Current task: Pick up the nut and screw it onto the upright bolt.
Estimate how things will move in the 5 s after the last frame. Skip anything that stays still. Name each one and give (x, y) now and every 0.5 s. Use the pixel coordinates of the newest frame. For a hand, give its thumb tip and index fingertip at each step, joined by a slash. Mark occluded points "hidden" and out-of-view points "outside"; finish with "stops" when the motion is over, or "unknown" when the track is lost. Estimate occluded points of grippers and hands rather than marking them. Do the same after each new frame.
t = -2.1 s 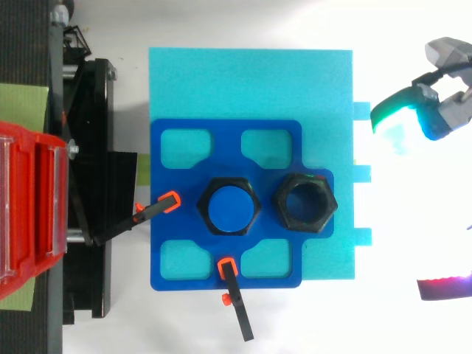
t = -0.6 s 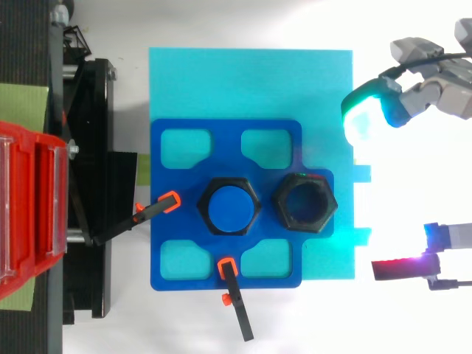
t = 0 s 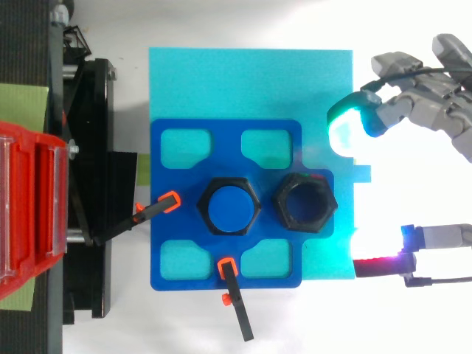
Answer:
robot hand with glowing fingertips: (358, 240)/(342, 144) (356, 243)/(339, 148) (353, 248)/(334, 149) (350, 250)/(333, 149) (351, 243)/(337, 141) (353, 235)/(339, 133) (354, 239)/(338, 133) (355, 247)/(336, 134) (356, 257)/(330, 134) (354, 285)/(325, 157) (353, 289)/(325, 166)

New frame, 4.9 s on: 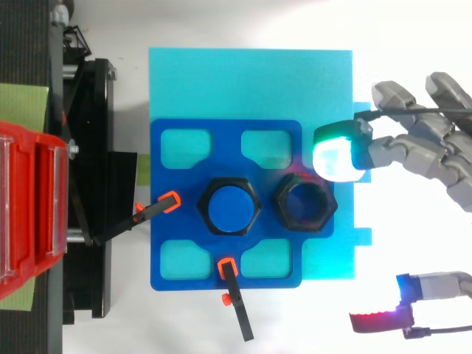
black hex nut: (305, 202) (305, 202) (305, 202) (305, 202) (305, 202) (305, 202) (305, 201) (305, 199) (311, 199) (337, 184) (323, 188)
robot hand with glowing fingertips: (354, 292)/(325, 168) (348, 277)/(326, 156) (342, 274)/(321, 159) (330, 264)/(311, 153) (316, 257)/(295, 157) (310, 250)/(288, 160) (312, 243)/(286, 161) (313, 238)/(286, 161) (318, 240)/(292, 159) (347, 232)/(315, 140) (339, 240)/(296, 139)

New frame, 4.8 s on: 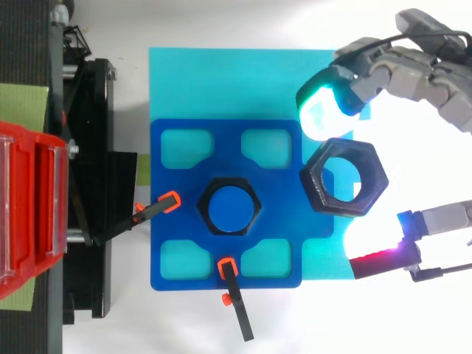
black hex nut: (344, 177) (292, 205) (254, 210) (246, 210) (239, 209) (237, 208) (236, 214) (237, 215) (237, 214) (237, 211) (236, 209)
robot hand with glowing fingertips: (356, 230)/(320, 130) (313, 255)/(259, 153) (275, 253)/(218, 164) (268, 250)/(213, 166) (261, 247)/(208, 168) (260, 246)/(207, 168) (259, 251)/(205, 174) (260, 251)/(206, 176) (262, 248)/(208, 175) (263, 244)/(211, 171) (264, 241)/(212, 167)

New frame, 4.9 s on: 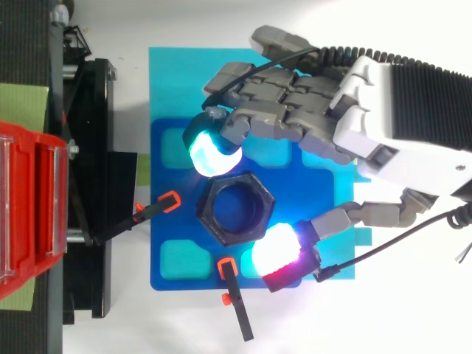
robot hand with glowing fingertips: (264, 240)/(214, 168) (264, 243)/(206, 163) (263, 245)/(198, 159) (263, 249)/(191, 159) (262, 260)/(185, 182) (261, 272)/(181, 203) (264, 259)/(187, 199) (268, 235)/(205, 183) (274, 216)/(233, 175) (280, 199)/(264, 169) (292, 175)/(214, 125)

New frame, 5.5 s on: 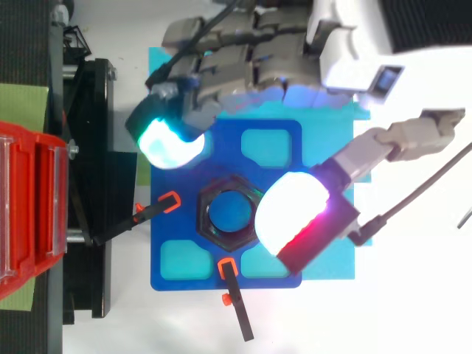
robot hand with glowing fingertips: (268, 201)/(170, 159) (260, 265)/(173, 218) (256, 252)/(180, 211) (252, 238)/(186, 203) (253, 216)/(201, 187) (261, 198)/(228, 174) (267, 191)/(228, 160) (273, 187)/(206, 140) (259, 237)/(167, 182) (262, 259)/(172, 212) (265, 254)/(178, 213)

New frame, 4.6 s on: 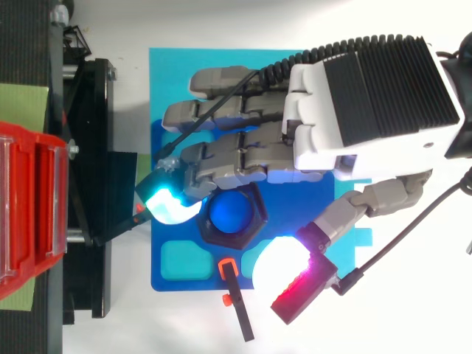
robot hand with glowing fingertips: (264, 261)/(175, 216) (265, 252)/(179, 212) (277, 227)/(206, 188) (294, 204)/(257, 171) (316, 187)/(265, 155) (277, 220)/(160, 177) (270, 265)/(175, 243) (268, 271)/(175, 250) (271, 257)/(175, 237) (267, 247)/(176, 230) (264, 242)/(175, 226)

